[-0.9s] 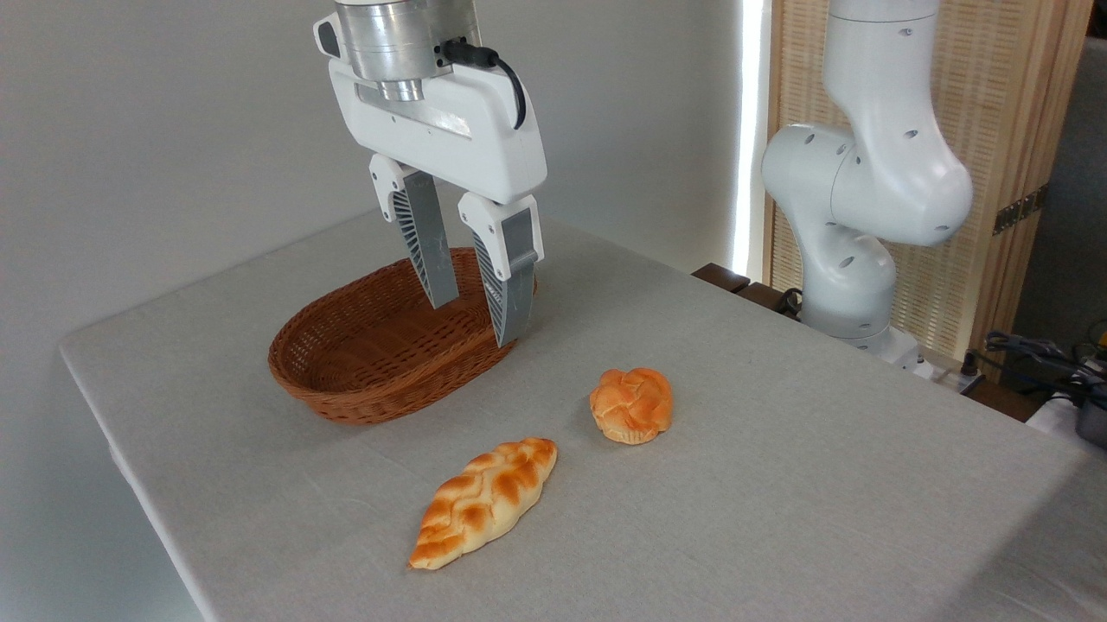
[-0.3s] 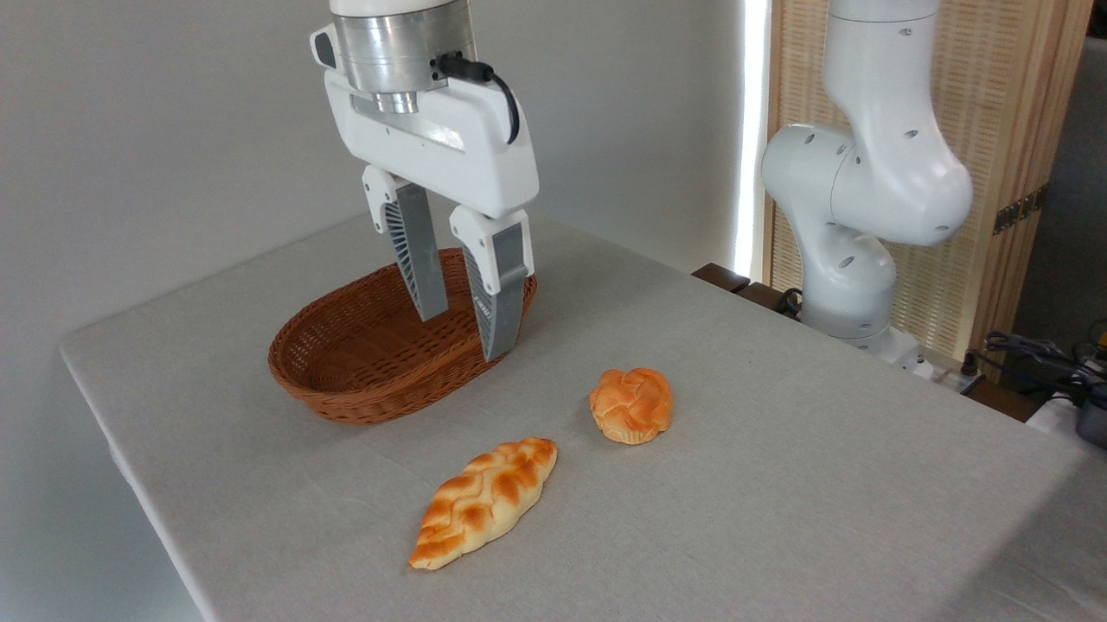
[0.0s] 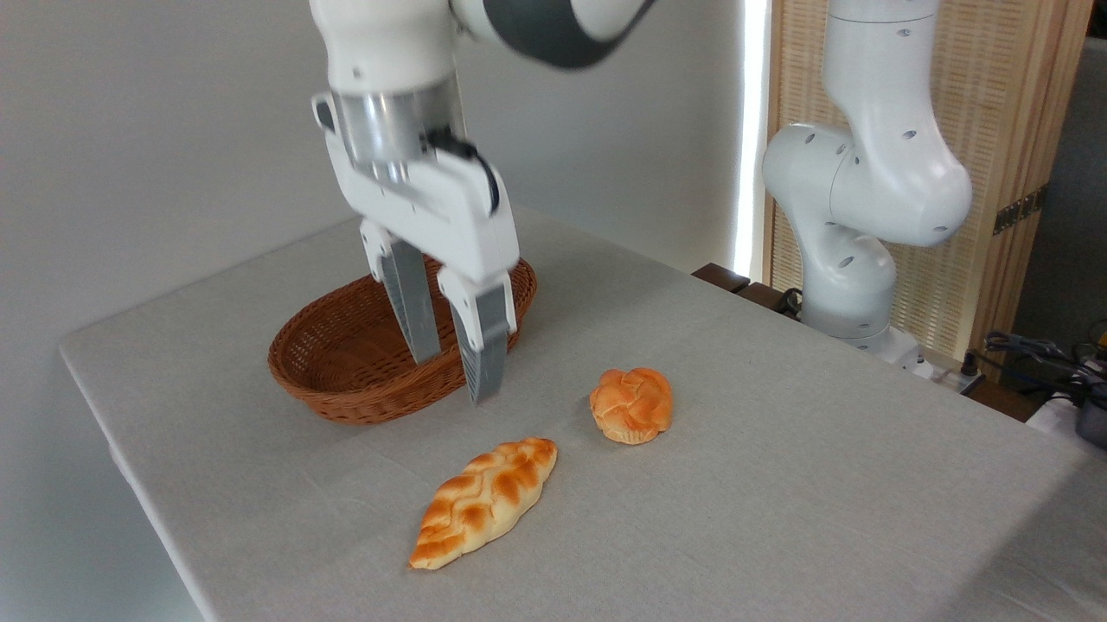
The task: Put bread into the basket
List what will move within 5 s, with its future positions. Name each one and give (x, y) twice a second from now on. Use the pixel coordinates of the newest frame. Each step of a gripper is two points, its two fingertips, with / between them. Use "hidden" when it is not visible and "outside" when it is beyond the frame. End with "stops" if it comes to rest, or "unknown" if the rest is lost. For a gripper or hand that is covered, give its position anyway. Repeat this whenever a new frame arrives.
long braided bread loaf: (484, 503) (484, 503) (486, 505) (484, 508) (419, 363) (378, 337) (367, 333) (375, 344) (384, 355) stops
white gripper with grey fingers: (426, 359)/(481, 401) (465, 458)/(522, 499) (465, 465)/(521, 506) (483, 482)/(510, 501) (426, 337)/(450, 354) (385, 316)/(403, 332) (363, 308)/(382, 329) (355, 308)/(379, 340) (346, 309)/(377, 350) (393, 308)/(443, 354) (426, 299)/(481, 346)

